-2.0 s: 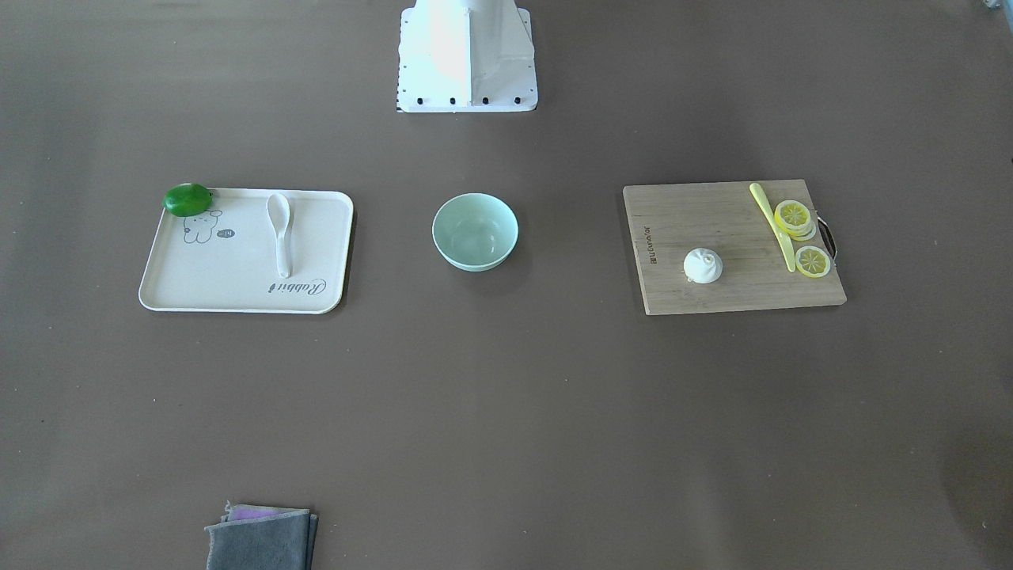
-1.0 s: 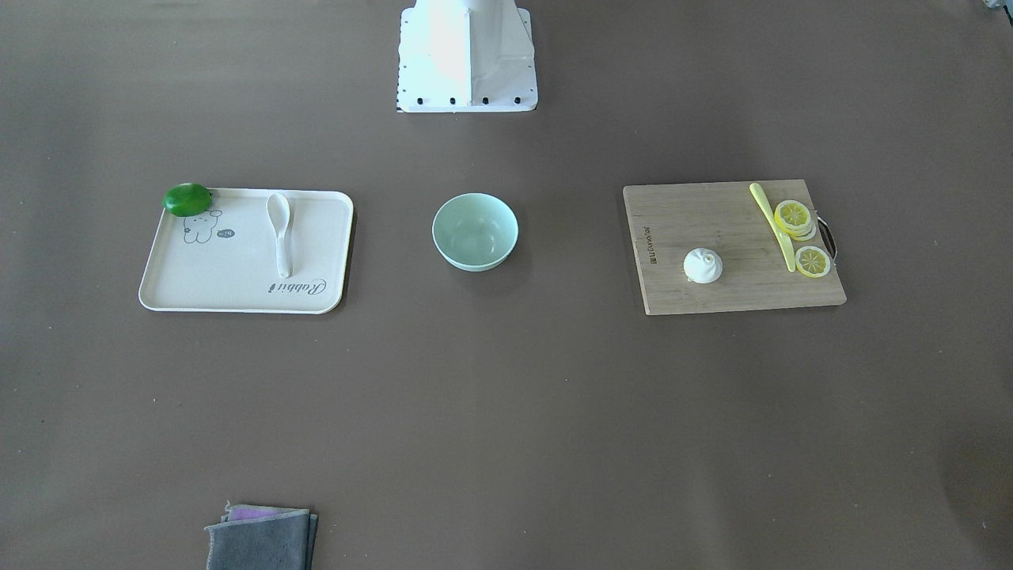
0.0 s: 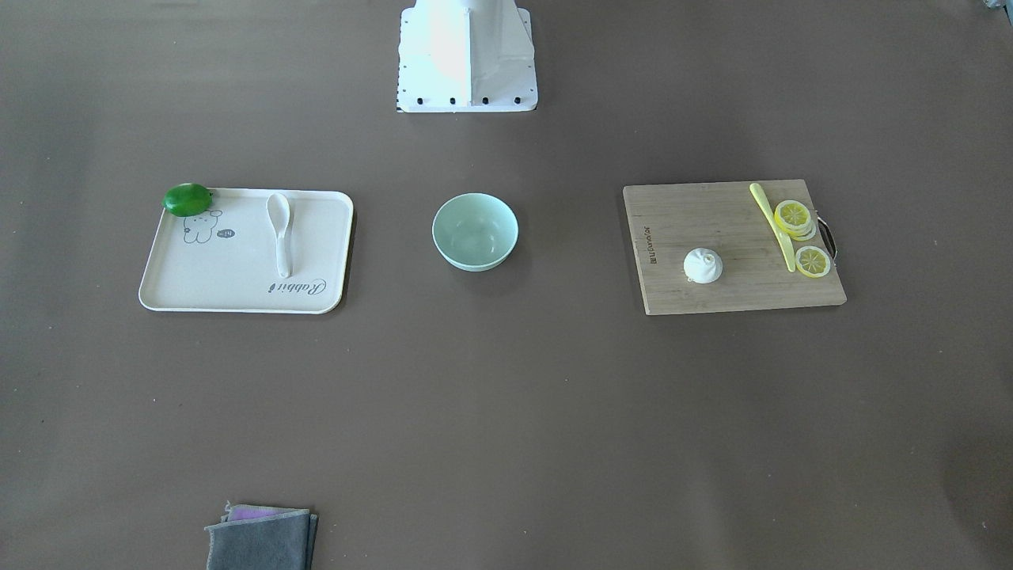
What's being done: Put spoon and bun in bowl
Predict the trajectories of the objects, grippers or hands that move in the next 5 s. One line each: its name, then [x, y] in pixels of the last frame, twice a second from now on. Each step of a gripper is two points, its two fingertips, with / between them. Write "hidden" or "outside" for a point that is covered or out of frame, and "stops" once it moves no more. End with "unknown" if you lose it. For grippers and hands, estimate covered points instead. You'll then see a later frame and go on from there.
white ceramic spoon: [280, 230] [280, 230] [280, 230] [280, 230] [280, 230] [281, 230] [288, 232] [306, 233] [373, 229] [414, 236] [454, 244]
robot's left gripper: outside outside/[961, 209] outside/[954, 209] outside/[953, 210] outside/[953, 212] outside/[953, 212] outside/[953, 212] outside/[953, 212] outside/[952, 212] stops
robot's right gripper: outside [42, 251]/outside [195, 257]/[130, 265] [271, 244]/[217, 252] [287, 238]/[249, 245] [286, 240]/[262, 244] [291, 243]/[279, 245] [301, 243]/[297, 244] [380, 230]/[376, 229] [452, 233]/[449, 232] [473, 248]/[469, 246]

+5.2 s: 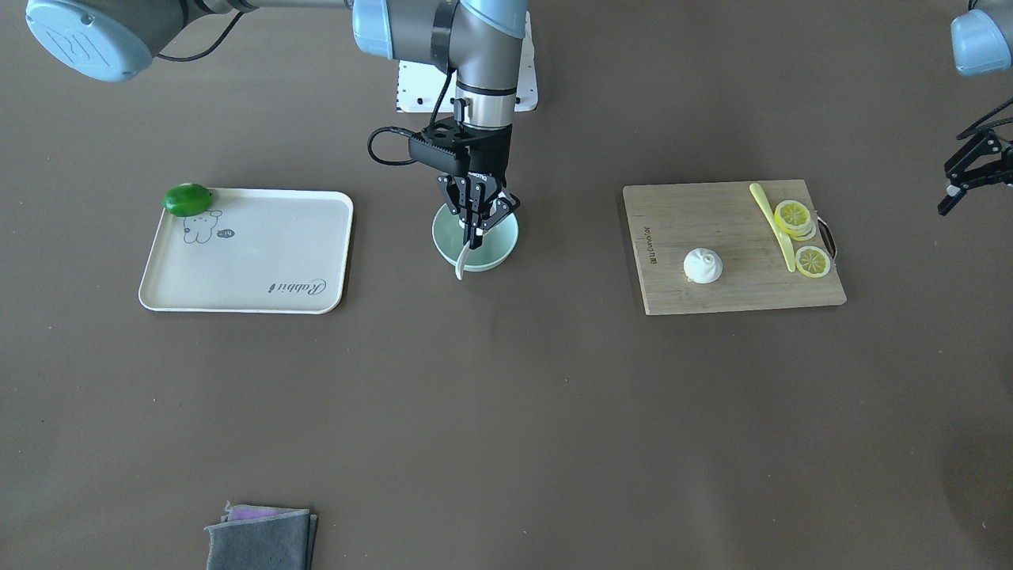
white steamed bun: [703, 266] [703, 266] [703, 266] [703, 266] [703, 266] [703, 266] [703, 266] [703, 266] [645, 249] [580, 231] [524, 223]
robot's left gripper: outside/[944, 213] outside/[944, 212] [998, 243]/[928, 216] [896, 254]/[834, 232] [802, 260]/[744, 242] [745, 260]/[692, 244] [732, 266]/[690, 254] [718, 266]/[697, 261] [682, 247]/[677, 246] [588, 224]/[583, 223] [505, 214]/[502, 213]
robot's right gripper: [473, 248]/[470, 247] [481, 250]/[457, 240] [484, 234]/[435, 218] [362, 235]/[297, 223] [190, 246]/[110, 250] [72, 237]/outside [49, 234]/outside [48, 234]/outside [46, 234]/outside [25, 234]/outside outside

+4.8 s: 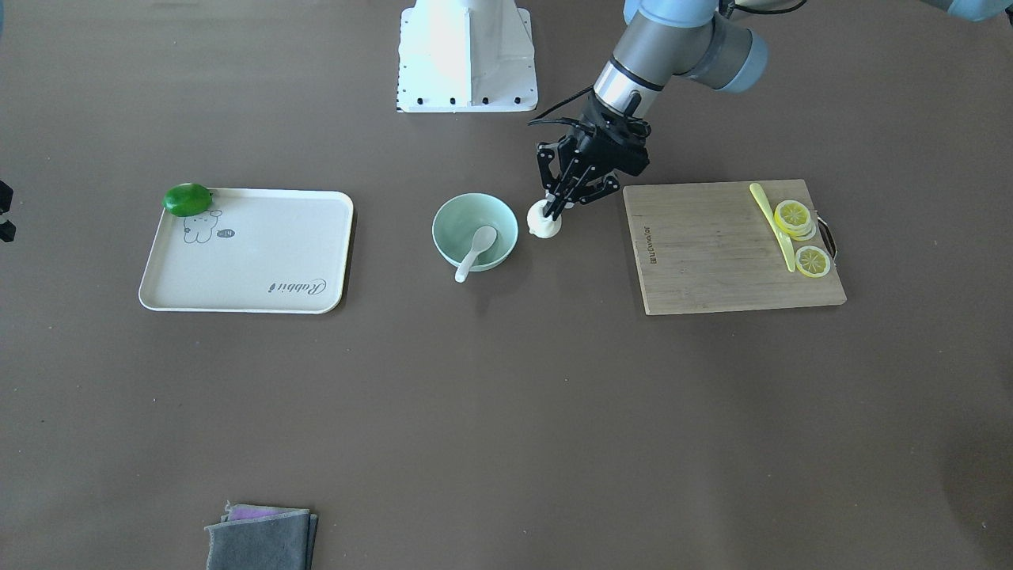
white steamed bun: [543, 220] [499, 226] [459, 231] stops
robot's left gripper: [532, 216]/[529, 214] [493, 210]/[489, 209] [513, 209]/[476, 195] [611, 227]/[556, 207] [843, 264]/[778, 238] outside/[996, 205] outside outside stops

